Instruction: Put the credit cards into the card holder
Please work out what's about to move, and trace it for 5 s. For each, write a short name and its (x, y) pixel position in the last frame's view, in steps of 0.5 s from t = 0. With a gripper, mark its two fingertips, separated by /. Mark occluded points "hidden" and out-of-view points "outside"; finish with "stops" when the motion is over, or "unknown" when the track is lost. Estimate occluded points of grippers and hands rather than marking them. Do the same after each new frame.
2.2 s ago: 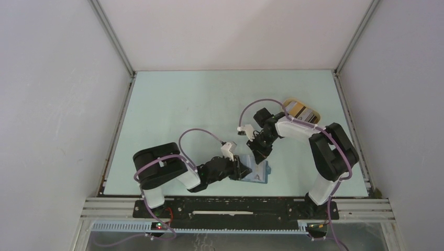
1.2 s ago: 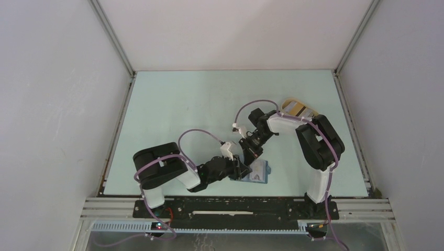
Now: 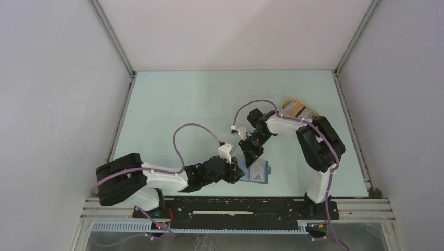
robot's left gripper: (239, 170)/(244, 173) (240, 172)/(244, 174) (237, 168)/(240, 169) (223, 125)/(241, 135) (226, 97)/(244, 112) (234, 113)/(248, 128) stops
robot's right gripper: (247, 167)/(248, 166) (253, 159)/(254, 158) (267, 137)/(270, 133) (292, 109)/(302, 109) (303, 106)/(310, 113) (305, 114)/(310, 120) (304, 111)/(307, 117) (302, 110)/(305, 114) (301, 109)/(303, 112) (305, 112)/(305, 112) (313, 112)/(313, 112)

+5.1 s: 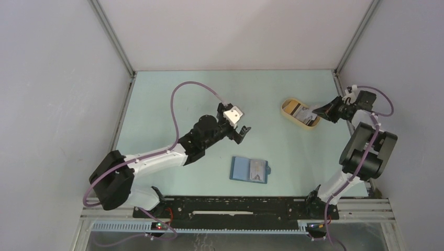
silver credit card: (307, 113) (283, 122) (262, 145) (256, 148) (254, 150) (252, 159) (251, 162) (250, 163) (251, 164) (254, 165) (256, 166)
robot's left gripper: (236, 112)/(250, 127) (235, 127)/(246, 141) (242, 149)/(248, 162) (251, 148)/(255, 156) (254, 152)/(254, 152) (250, 164)/(250, 164) (248, 166)/(248, 166) (247, 166)/(247, 166) (241, 158)/(244, 162) (226, 158)/(232, 161) (226, 165)/(232, 165)
robot's right gripper: (314, 111)/(314, 111) (283, 121)/(283, 121) (262, 145)/(262, 145) (256, 149)/(256, 149) (256, 152)/(255, 145) (257, 154)/(256, 147) (254, 156)/(253, 152) (253, 157)/(253, 156) (254, 153)/(254, 153) (260, 156)/(260, 156) (262, 159)/(262, 159)

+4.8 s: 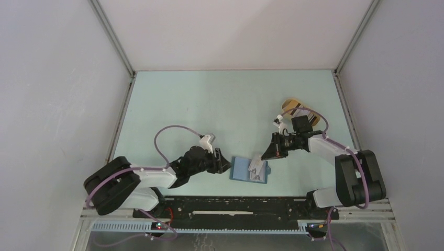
silver credit card: (256, 166) (256, 168) (255, 170) (253, 172) (251, 172) (248, 171) stops
robot's left gripper: (224, 163)/(231, 164) (231, 165)/(236, 166) stops
robot's right gripper: (262, 158)/(262, 158) (262, 160)/(262, 160) (260, 163)/(260, 163) (258, 168)/(258, 168) (257, 166)/(257, 166) (252, 165)/(252, 165) (250, 165)/(250, 165) (250, 165)/(250, 165) (247, 163)/(251, 165) (249, 162)/(254, 162) (252, 161)/(252, 161)

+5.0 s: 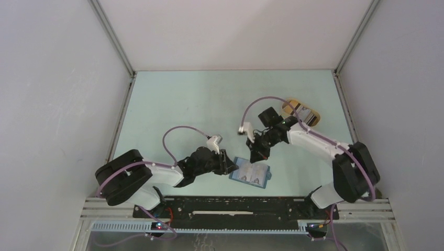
silver credit card: (258, 175) (258, 175) (258, 175) (258, 175) (258, 175) (258, 175) hidden hidden (255, 165) stops
robot's left gripper: (234, 166)/(238, 167) (233, 168)/(237, 168) (235, 169)/(237, 169) (235, 169)/(237, 169) (228, 160)/(231, 161) (205, 146)/(217, 152) (205, 153)/(219, 158) (206, 153)/(220, 157) (211, 156)/(222, 160) (216, 160)/(227, 164) (223, 162)/(233, 164)
robot's right gripper: (251, 162)/(251, 162) (256, 172)/(256, 172) (251, 168)/(251, 168) (248, 166)/(248, 166) (255, 145)/(255, 145) (256, 182)/(253, 176) (258, 187)/(258, 187) (258, 187)/(258, 187) (263, 171)/(263, 171) (260, 172)/(260, 172) (255, 163)/(255, 162)

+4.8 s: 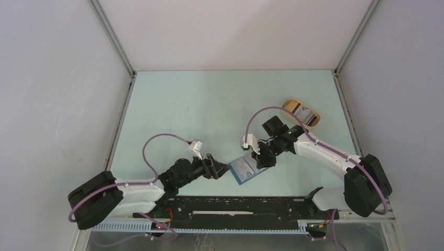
robot's left gripper: (220, 163)/(230, 165) (228, 164)/(235, 164) (232, 167)/(239, 167) stops
robot's right gripper: (258, 167)/(258, 167) (249, 166)/(250, 166) (245, 168)/(247, 166) stops

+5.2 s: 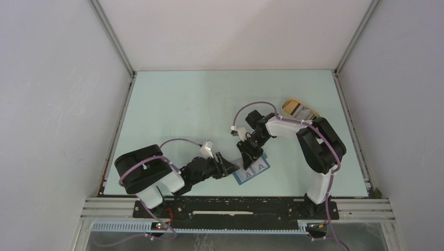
robot's left gripper: (233, 168)/(239, 167) (234, 165)/(239, 163) (235, 166)/(240, 165) (236, 167)/(241, 166) (236, 168)/(240, 167) (236, 168)/(240, 166) (235, 168)/(239, 167) (235, 169)/(239, 167) (236, 166)/(239, 165) (241, 162)/(243, 161) (251, 154)/(255, 153)
robot's right gripper: (245, 169)/(248, 166) (245, 169)/(248, 166) (245, 169)/(248, 166) (245, 169)/(248, 166) (245, 169)/(248, 166) (245, 169)/(248, 166) (245, 169)/(248, 166) (245, 169)/(248, 166) (245, 169)/(248, 166) (248, 161)/(251, 158) (261, 144)/(264, 141)

